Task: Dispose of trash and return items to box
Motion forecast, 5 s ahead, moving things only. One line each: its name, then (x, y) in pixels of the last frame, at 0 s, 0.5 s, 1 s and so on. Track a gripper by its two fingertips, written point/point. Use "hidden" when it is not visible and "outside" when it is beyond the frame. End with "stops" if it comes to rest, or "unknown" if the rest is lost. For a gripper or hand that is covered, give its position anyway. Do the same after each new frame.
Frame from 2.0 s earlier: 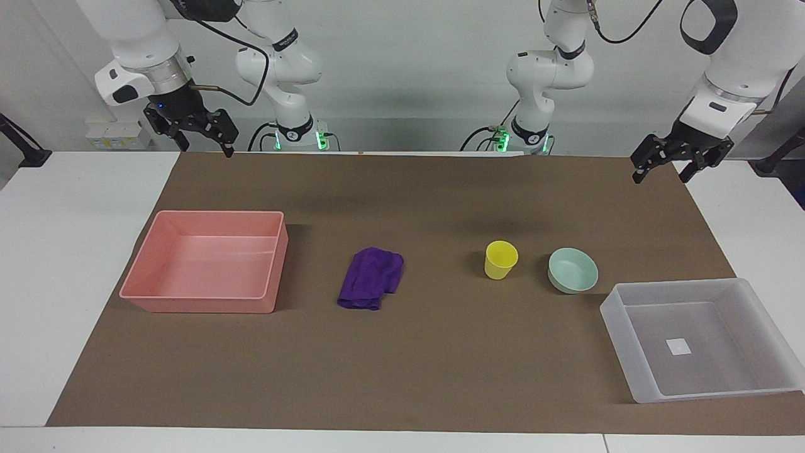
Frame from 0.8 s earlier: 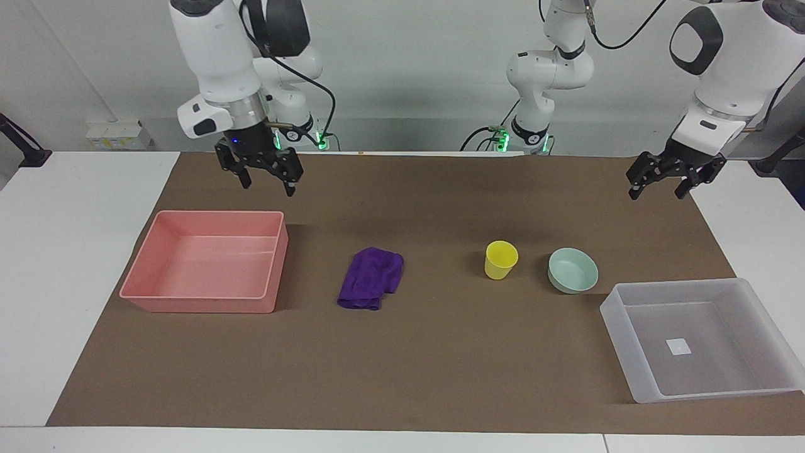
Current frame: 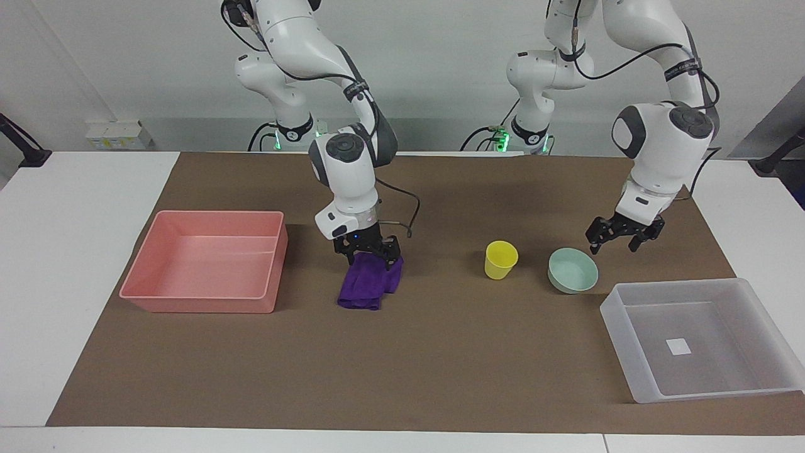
purple cloth: (370, 278) (370, 278) (370, 280) (353, 266) (299, 240) (232, 233) (203, 255) (212, 268) stops
pale green bowl: (572, 271) (572, 271) (569, 275) (604, 271) (662, 291) (698, 330) (691, 349) (683, 350) stops
robot's left gripper: (595, 254)/(631, 251) (579, 273)/(612, 271) (589, 278)/(593, 278) (623, 262)/(624, 262) (699, 281)/(700, 281) (726, 325)/(727, 324) (716, 341)/(716, 341) (703, 343)/(708, 341) (702, 326)/(737, 316) (615, 271)/(657, 268) (537, 261)/(576, 265)
robot's right gripper: (354, 263)/(388, 268) (358, 262)/(391, 266) (371, 265)/(388, 266) (367, 253)/(369, 253) (320, 214)/(323, 214) (234, 206)/(237, 207) (212, 236)/(215, 236) (218, 252)/(221, 253) (211, 254)/(234, 259) (220, 227)/(257, 235) (214, 184)/(254, 193)

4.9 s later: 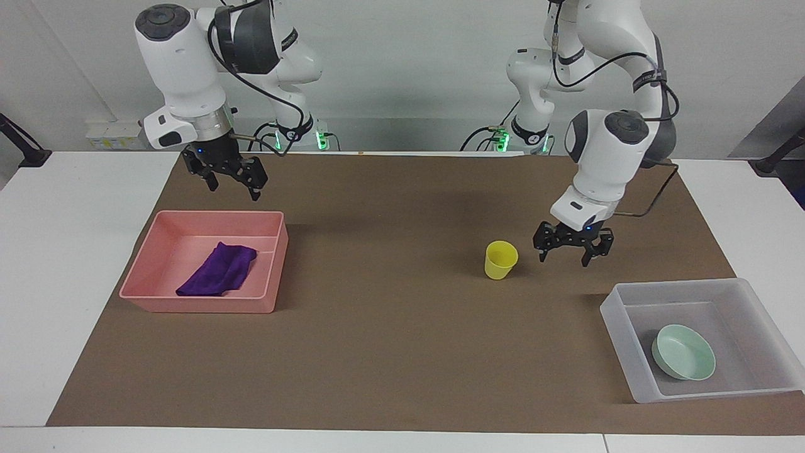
yellow cup: (501, 259) (501, 259) (503, 263) (571, 278) (666, 305) (699, 332) (688, 342) stops
robot's left gripper: (544, 261)/(583, 265) (504, 260)/(539, 266) (514, 268)/(521, 269) (587, 278)/(588, 278) (693, 296)/(694, 295) (729, 328)/(730, 328) (708, 337)/(709, 336) (702, 338)/(724, 330) (660, 291)/(703, 291) (623, 217)/(667, 222) (636, 184)/(682, 188)
robot's right gripper: (217, 189)/(256, 197) (189, 155)/(232, 161) (192, 154)/(233, 161) (175, 148)/(219, 153) (169, 147)/(213, 153) (184, 147)/(228, 151) stops

